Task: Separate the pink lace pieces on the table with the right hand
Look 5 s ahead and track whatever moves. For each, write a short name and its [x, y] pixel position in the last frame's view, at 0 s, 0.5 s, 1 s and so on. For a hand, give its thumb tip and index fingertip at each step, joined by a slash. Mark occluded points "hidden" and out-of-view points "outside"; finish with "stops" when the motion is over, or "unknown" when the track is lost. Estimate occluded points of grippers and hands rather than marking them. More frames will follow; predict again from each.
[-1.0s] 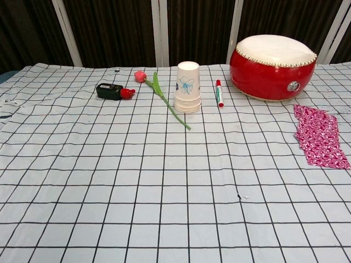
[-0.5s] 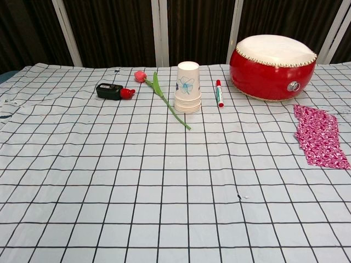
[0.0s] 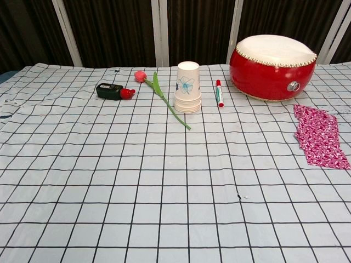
pink patterned lace piece: [325, 157] [325, 157] [325, 157] [325, 157] [326, 157] [327, 158] [333, 164] [341, 183] [342, 188] stops
five-fingered robot hand: outside outside outside [350, 184]/[347, 152] [350, 182]/[331, 155] [350, 180]/[323, 158] [350, 186]/[328, 165] [350, 204]/[336, 184] [350, 185]/[332, 156] [350, 170]/[324, 141] [349, 159]/[315, 145]

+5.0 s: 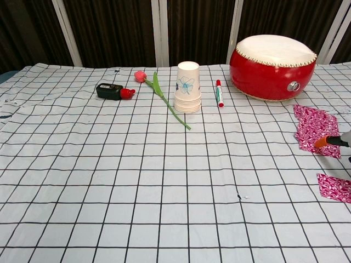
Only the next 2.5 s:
pink patterned lace piece: [319, 145] [309, 146] [291, 148] [273, 152] [263, 153] [263, 153]
five-fingered robot hand: [349, 159]/[315, 145] [337, 161]/[304, 147] [319, 164]/[286, 151] [299, 166]/[267, 152] [303, 150]/[268, 127] [327, 129]/[288, 91]

